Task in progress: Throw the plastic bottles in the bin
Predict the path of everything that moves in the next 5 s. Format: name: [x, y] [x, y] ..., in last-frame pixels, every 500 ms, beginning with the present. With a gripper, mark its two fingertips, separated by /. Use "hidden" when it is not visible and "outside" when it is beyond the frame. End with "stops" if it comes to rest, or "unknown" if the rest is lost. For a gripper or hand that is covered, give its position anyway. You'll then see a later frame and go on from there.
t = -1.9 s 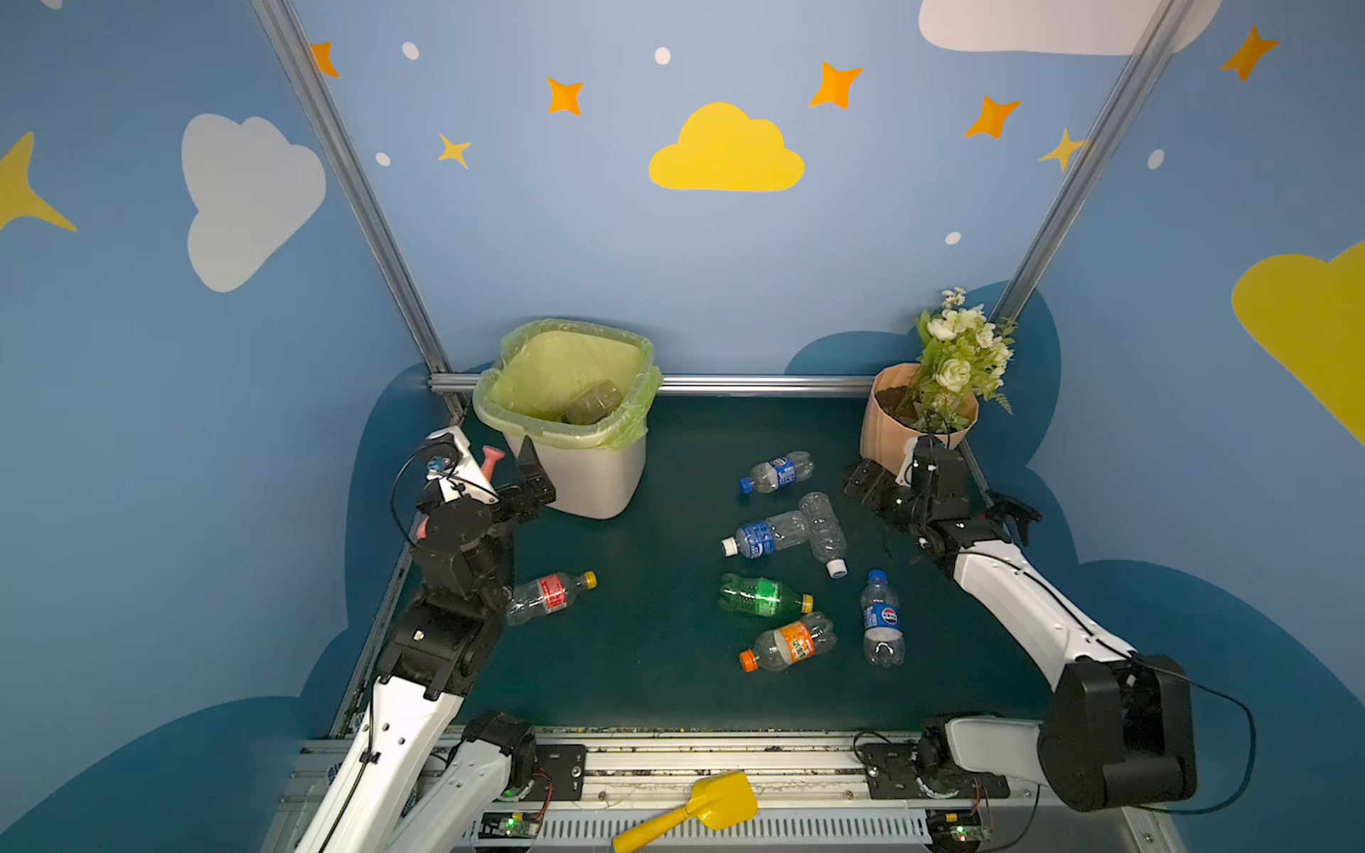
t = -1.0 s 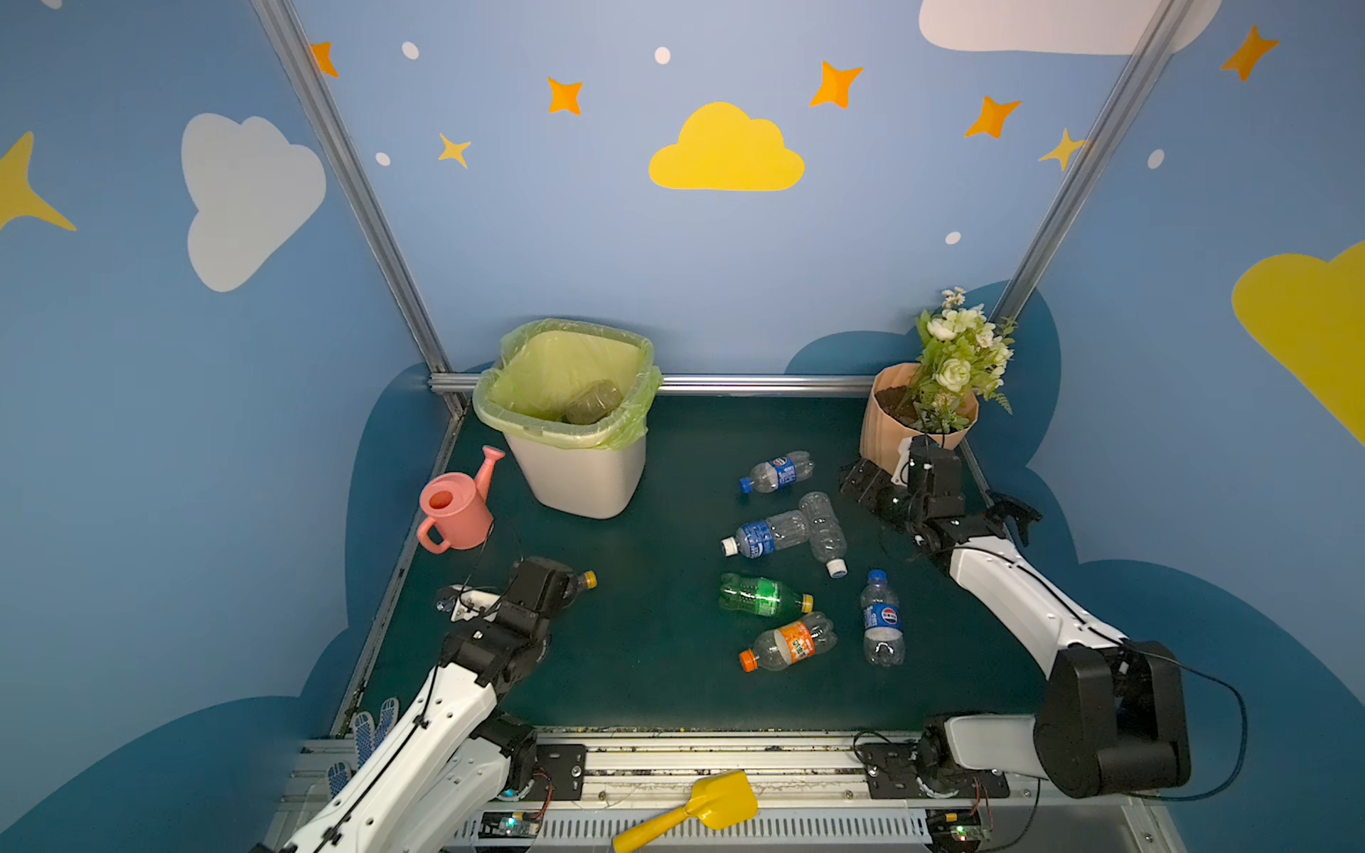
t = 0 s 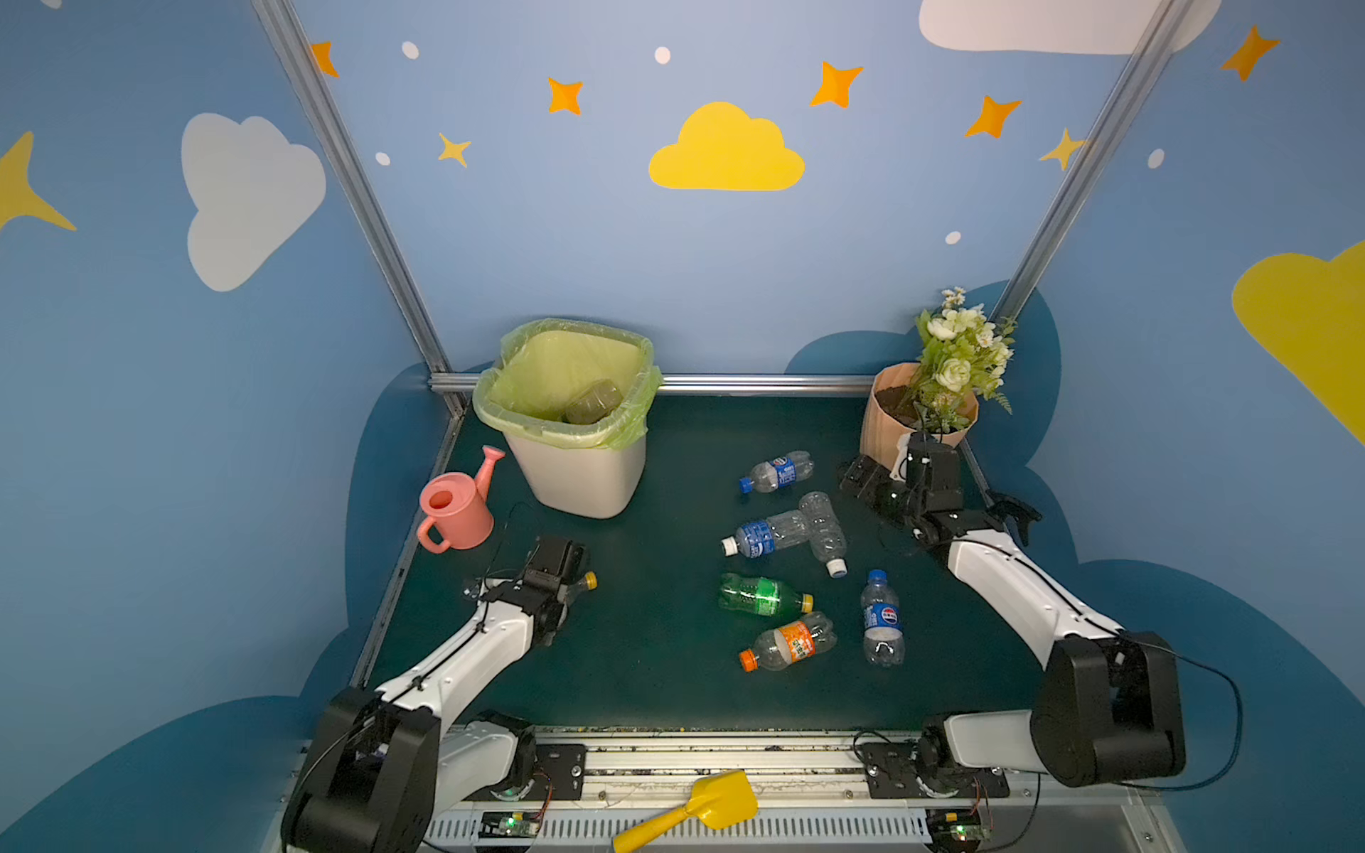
red-label bottle with yellow cap: [542, 597] [545, 595] [531, 581] [473, 495] [460, 417] [549, 414] hidden hidden hidden hidden hidden
left gripper: [537, 580]/[550, 618] [544, 580]/[549, 615] [536, 564]/[534, 600] [484, 488]/[489, 497] [449, 406]/[483, 375] [488, 343]/[544, 325] [492, 419]/[554, 412] [526, 458]/[582, 456] [532, 467]/[587, 463] stops
right gripper: [855, 458]/[838, 486] [855, 458]/[838, 486] [855, 458]/[838, 486] [855, 458]/[838, 485] [859, 456]/[842, 484] [870, 454]/[852, 484] [855, 458]/[838, 486] [831, 484]/[822, 514] [819, 502]/[824, 536] [811, 519]/[846, 530] [813, 514]/[844, 519]

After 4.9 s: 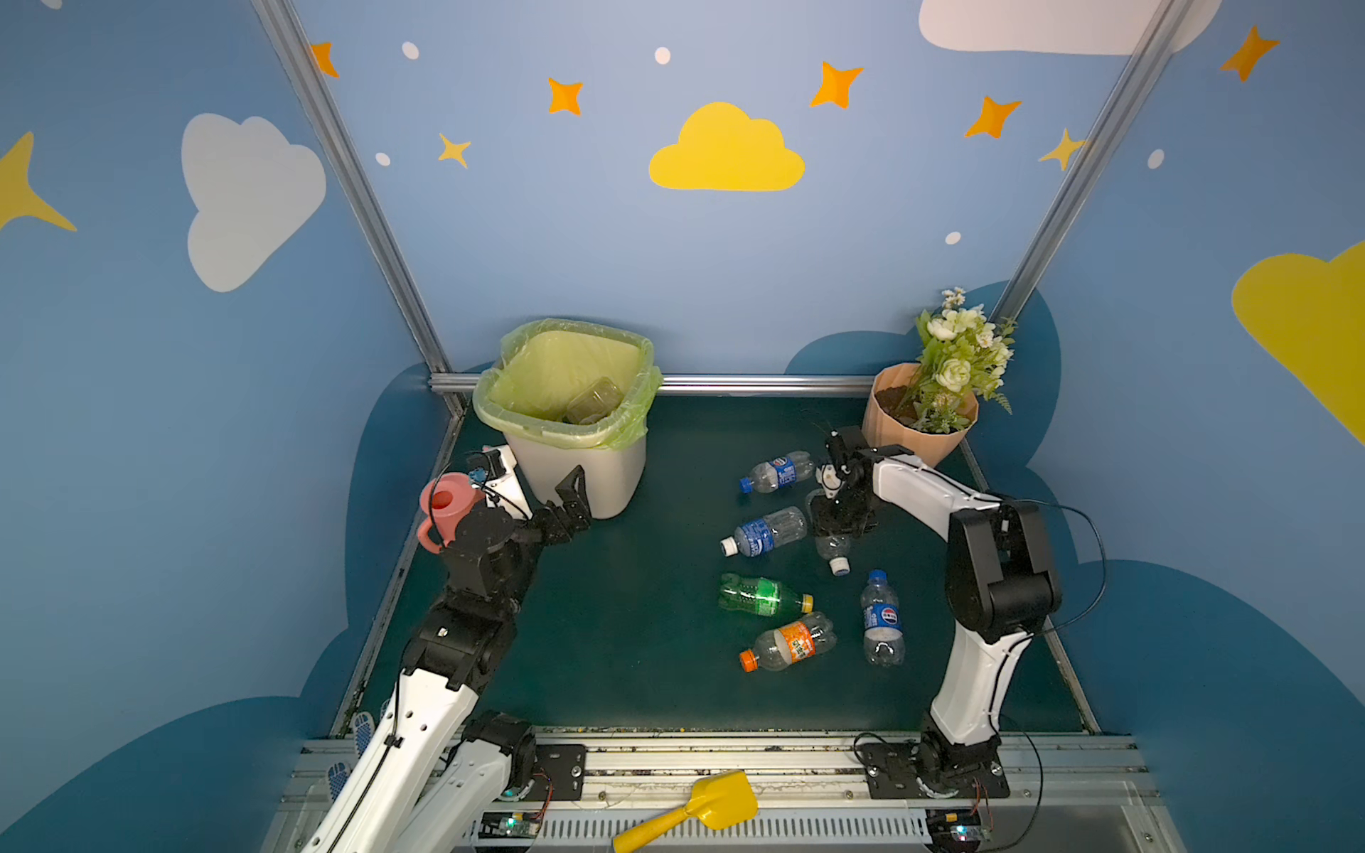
clear bottle with white cap: [830, 531] [827, 484] [783, 362] [662, 329] [593, 403] stops
Pepsi bottle with blue cap: [881, 621] [881, 621] [881, 621] [881, 621] [881, 621] [881, 621] [881, 621] [879, 619] [868, 611] [847, 546] [814, 423]
left gripper: [525, 469]/[580, 463] [510, 478]/[563, 467] [504, 491]/[552, 482] [503, 497]/[550, 489] [508, 497]/[559, 490] [525, 493]/[576, 488] [542, 490]/[593, 488] [543, 490]/[595, 488] [541, 487]/[592, 485] [533, 487]/[584, 485] [522, 491]/[573, 486]
right gripper: [813, 522]/[845, 527] [815, 480]/[840, 490] [771, 361]/[793, 384] [682, 309]/[705, 336] [736, 309]/[759, 350] [840, 478]/[825, 505] [874, 544]/[857, 578] [861, 597]/[898, 628] [853, 595]/[885, 621] [834, 538]/[861, 560] [803, 421]/[825, 443]

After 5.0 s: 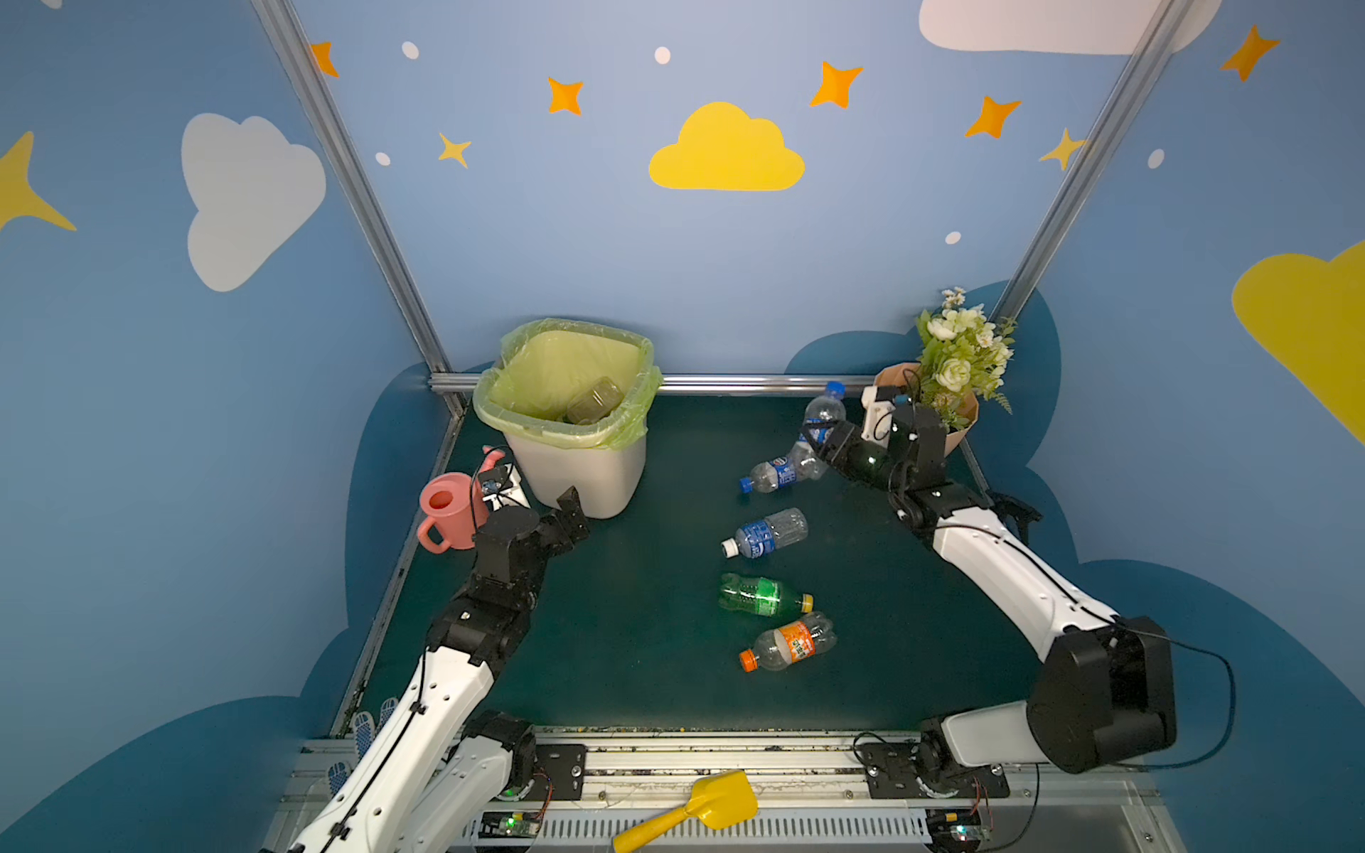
Pepsi bottle with blue cap: [819, 431] [749, 313] [569, 386] [574, 420] stops
left gripper: [523, 490]/[574, 486] [516, 497]/[567, 490] [512, 501]/[563, 497] [521, 504]/[572, 500] [602, 515]/[647, 520] [737, 563]/[742, 605] [761, 595]/[769, 634] [783, 626]/[794, 662] stops
right gripper: [808, 429]/[830, 450] [729, 318]/[753, 348] [593, 348]/[625, 373] [743, 339]/[767, 384] [842, 458]/[823, 483] [867, 480]/[847, 506] [875, 485]/[856, 511] [883, 491]/[864, 516] [887, 495]/[868, 520] [892, 498]/[873, 522] [897, 501]/[878, 524]

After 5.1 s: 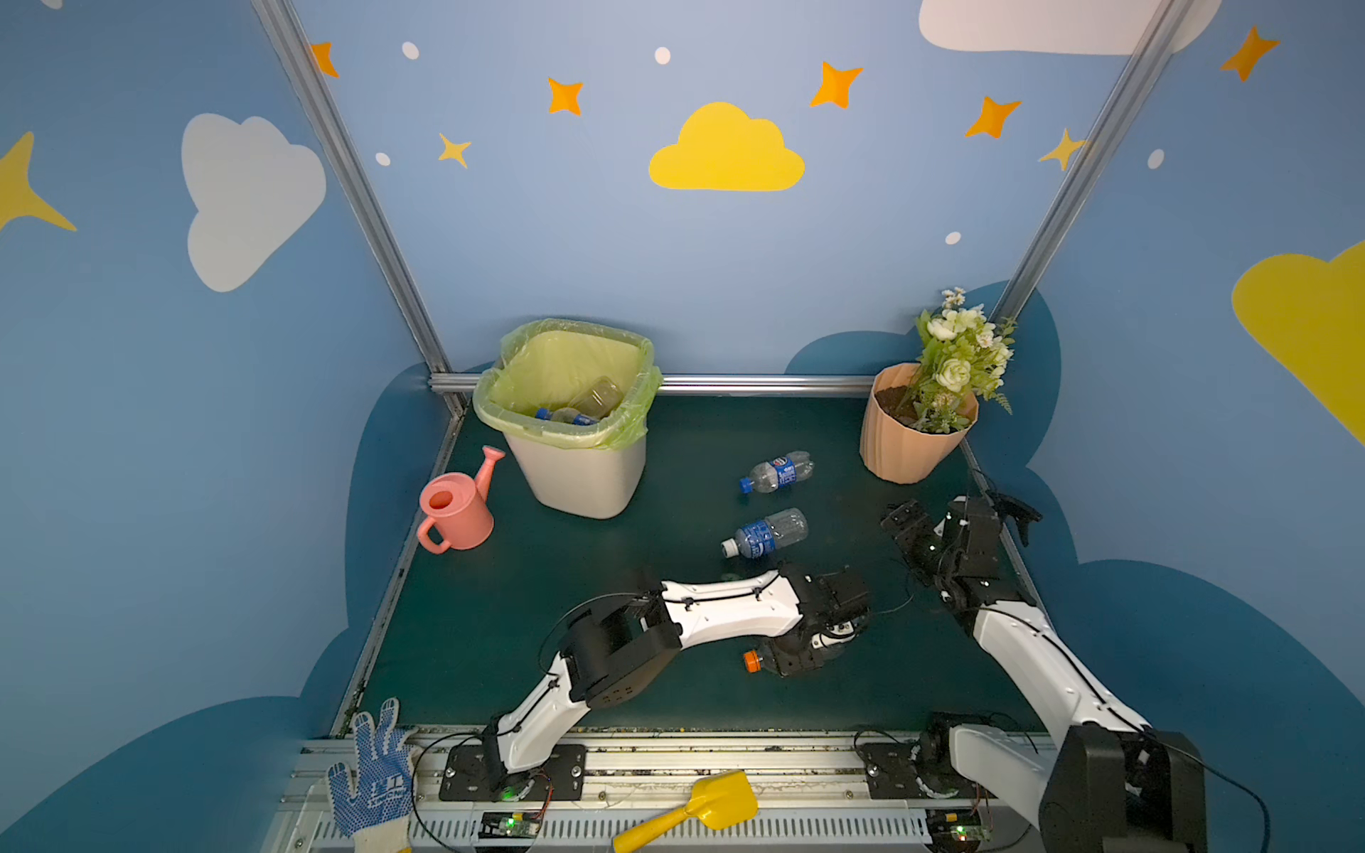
orange-label bottle: [796, 644] [802, 593] [696, 445] [597, 374] [583, 404] stops
left gripper: [789, 629]/[802, 663] [793, 576]/[808, 610] [675, 446]/[713, 461] [568, 369]/[629, 372] [528, 322]/[590, 318] [488, 343]/[562, 335] [577, 440]/[633, 445] [684, 518]/[715, 540] [745, 566]/[746, 605] [761, 580]/[757, 621] [761, 582]/[757, 623]
right gripper: [898, 501]/[879, 525] [896, 501]/[877, 525] [855, 499]/[873, 533] [824, 484]/[849, 520] [827, 482]/[851, 518] [823, 482]/[847, 518] [818, 486]/[845, 523] [822, 489]/[849, 528] [834, 492]/[861, 532] stops

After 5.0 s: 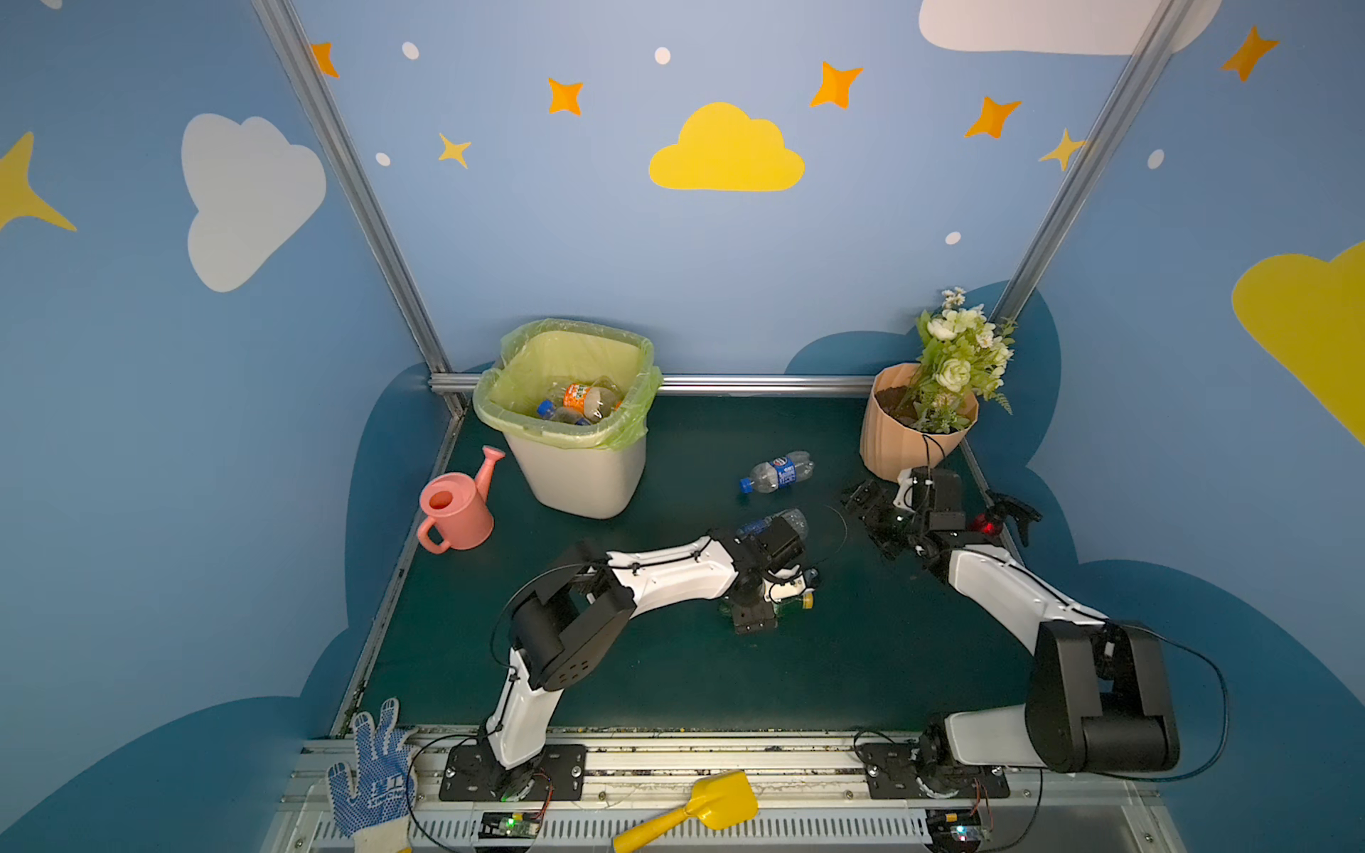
green bottle with yellow cap: [764, 597] [764, 586] [735, 527] [642, 436] [534, 366] [571, 347] [578, 365] stops
left gripper: [761, 582]/[757, 623] [758, 571]/[760, 607] [721, 519]/[738, 550] [620, 438]/[662, 451] [506, 365]/[576, 359] [513, 330]/[576, 327] [490, 363]/[553, 360] [475, 415]/[538, 412] [472, 455]/[533, 451] [470, 471]/[529, 467] [470, 472]/[530, 465]
right gripper: [840, 497]/[868, 537] [842, 501]/[869, 542] [842, 501]/[868, 542] [835, 500]/[861, 540] [827, 499]/[855, 537] [830, 496]/[858, 536] [807, 503]/[838, 545] [776, 511]/[810, 553] [764, 511]/[795, 552] [765, 510]/[790, 547] [760, 508]/[785, 537]

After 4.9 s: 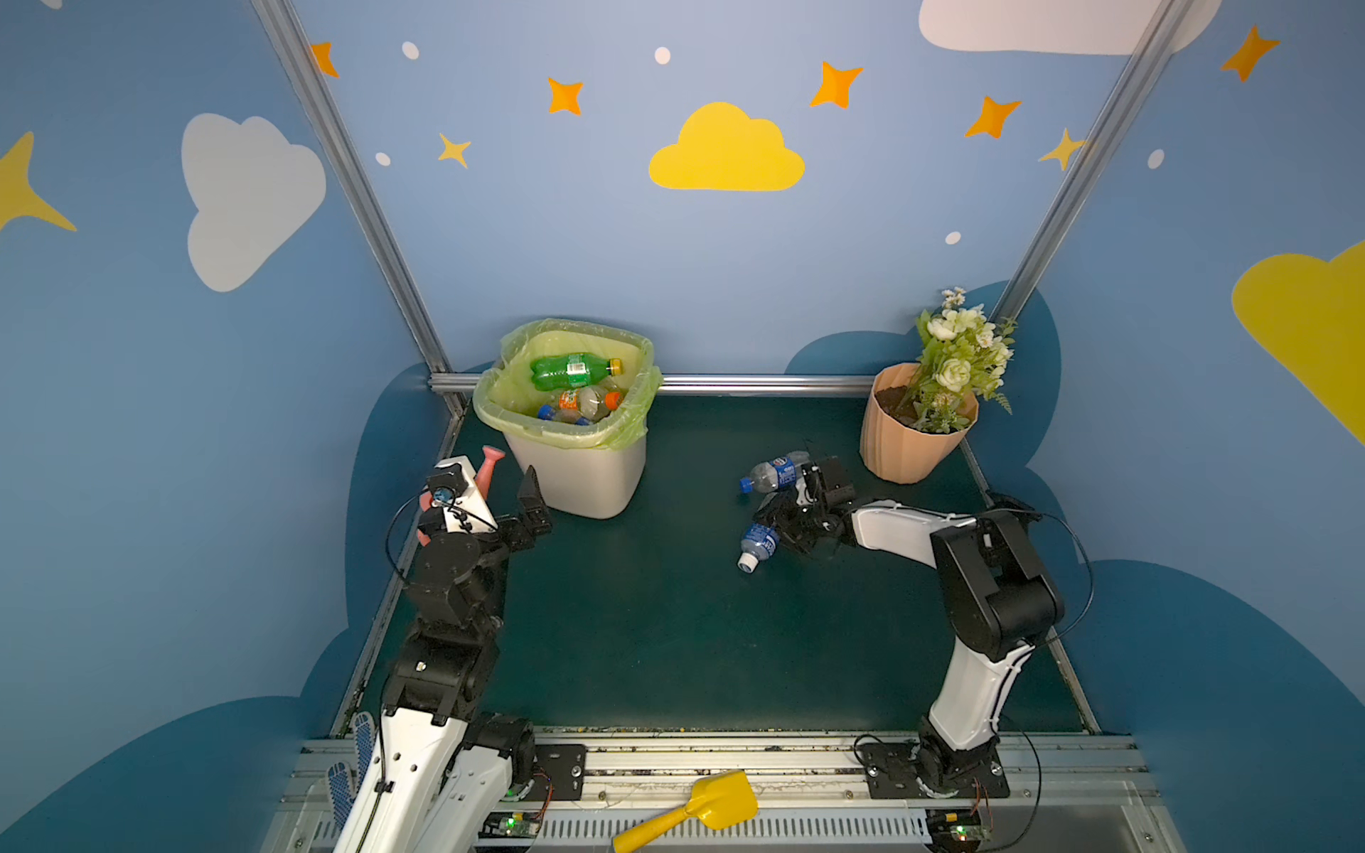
blue-label bottle with white cap: [768, 533] [764, 510] [776, 395] [723, 316] [606, 381] stops
left gripper: [471, 471]/[531, 465] [467, 473]/[525, 467] [478, 495]/[529, 488] [481, 506]/[532, 498] [489, 510]/[540, 502] [502, 509]/[553, 503] stops
right gripper: [761, 512]/[787, 542] [753, 493]/[778, 520] [764, 380]/[787, 409] [717, 296]/[742, 333] [648, 334]/[676, 369] [774, 342]/[796, 385] [781, 430]/[810, 468] [777, 453]/[805, 488] [773, 454]/[800, 486] [764, 463]/[791, 478] [759, 444]/[787, 456]

